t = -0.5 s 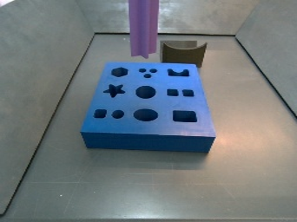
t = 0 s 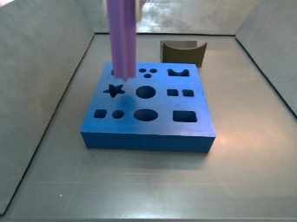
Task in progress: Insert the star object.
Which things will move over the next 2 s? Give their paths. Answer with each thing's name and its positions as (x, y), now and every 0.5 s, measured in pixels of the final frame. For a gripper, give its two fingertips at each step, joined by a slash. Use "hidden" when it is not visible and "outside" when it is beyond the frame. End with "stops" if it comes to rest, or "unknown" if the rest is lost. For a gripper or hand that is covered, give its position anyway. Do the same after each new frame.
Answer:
purple star peg: (123, 38) (115, 54) (104, 55) (113, 65) (115, 81)
robot gripper: (107, 17)/(138, 21) (100, 37)/(128, 42) (90, 39)/(118, 44) (100, 48)/(126, 53) (102, 64)/(126, 70)

